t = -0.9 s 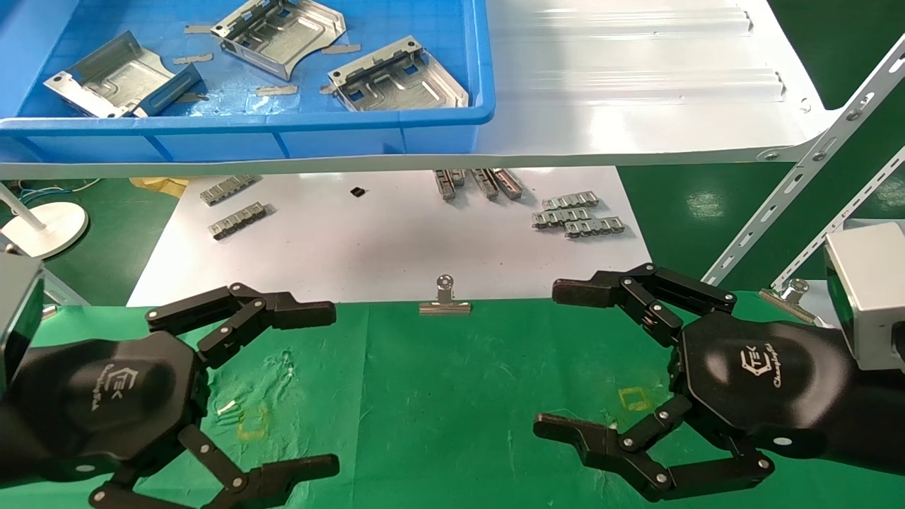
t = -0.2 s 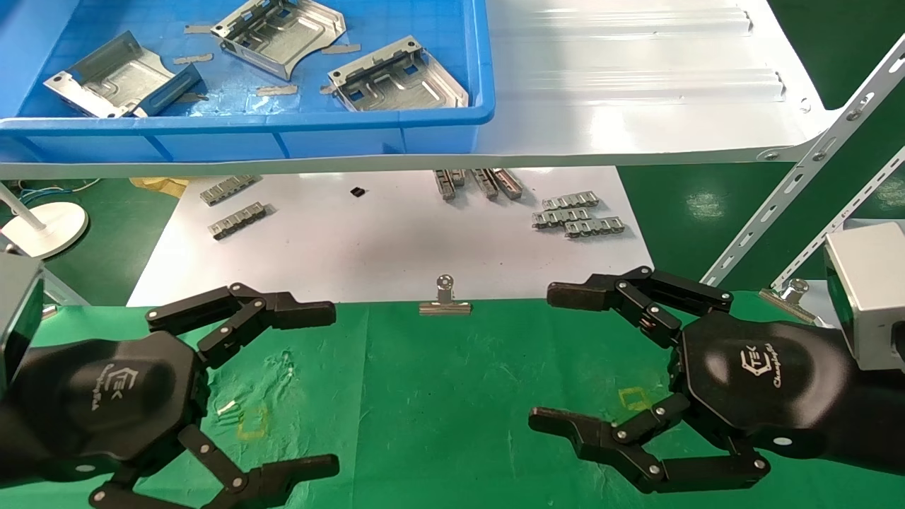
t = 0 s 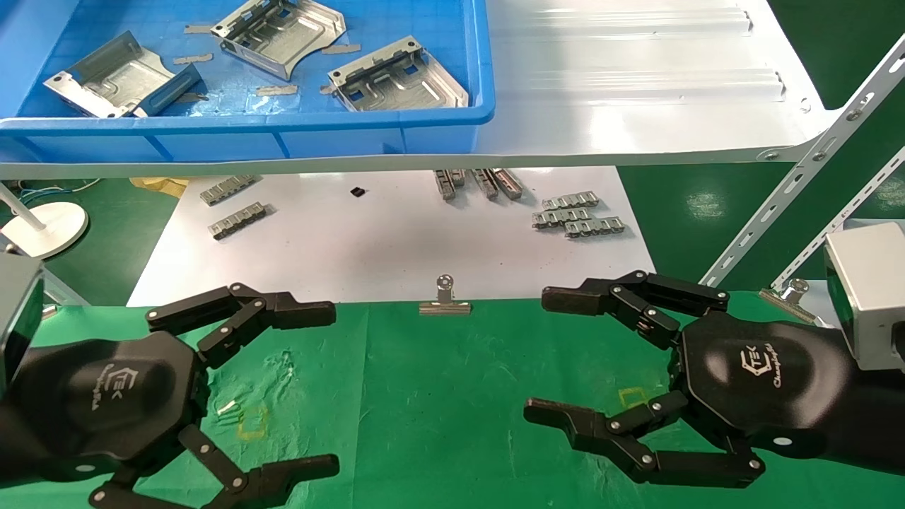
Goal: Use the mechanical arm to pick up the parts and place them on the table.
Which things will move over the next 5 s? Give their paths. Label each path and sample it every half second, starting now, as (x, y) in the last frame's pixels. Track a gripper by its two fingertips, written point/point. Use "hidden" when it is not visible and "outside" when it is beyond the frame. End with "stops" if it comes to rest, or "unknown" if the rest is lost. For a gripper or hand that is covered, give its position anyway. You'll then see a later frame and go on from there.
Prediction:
stamped metal bracket: (280, 34) (280, 34) (280, 34) (280, 34) (280, 34) (281, 33) (282, 33) (283, 21) (303, 20) (298, 83) (253, 226)
robot's left gripper: (331, 444)/(328, 322) (331, 444)/(328, 322) (324, 326)/(309, 225) (300, 32)/outside (274, 2)/outside (279, 6)/outside (278, 6)/outside outside outside (301, 20)/(296, 7) (266, 173)/(264, 160)
robot's right gripper: (536, 408)/(545, 293) (524, 377)/(531, 313) (521, 352)/(523, 334) (521, 346)/(522, 339) (521, 346)/(522, 339) (521, 346)/(522, 339) (521, 361)/(525, 326) (528, 392)/(537, 303) (541, 417)/(551, 288) stops

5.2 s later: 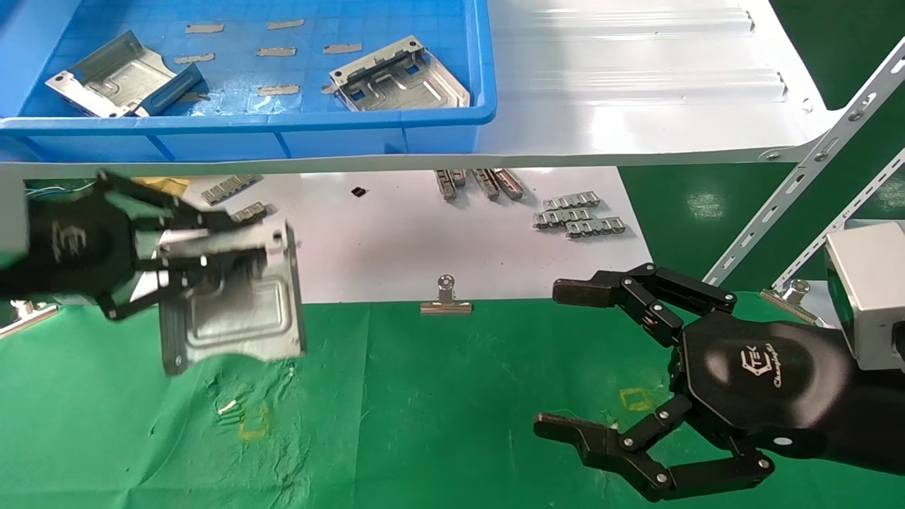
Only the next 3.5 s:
stamped metal bracket: (232, 296) (232, 404) (254, 413) stops
robot's left gripper: (261, 253)/(260, 241) (262, 355)/(262, 345) (271, 367)/(272, 351) (284, 343)/(278, 307) (287, 350)/(276, 291) (305, 353)/(291, 282) (318, 361)/(306, 281) (326, 392)/(318, 294)

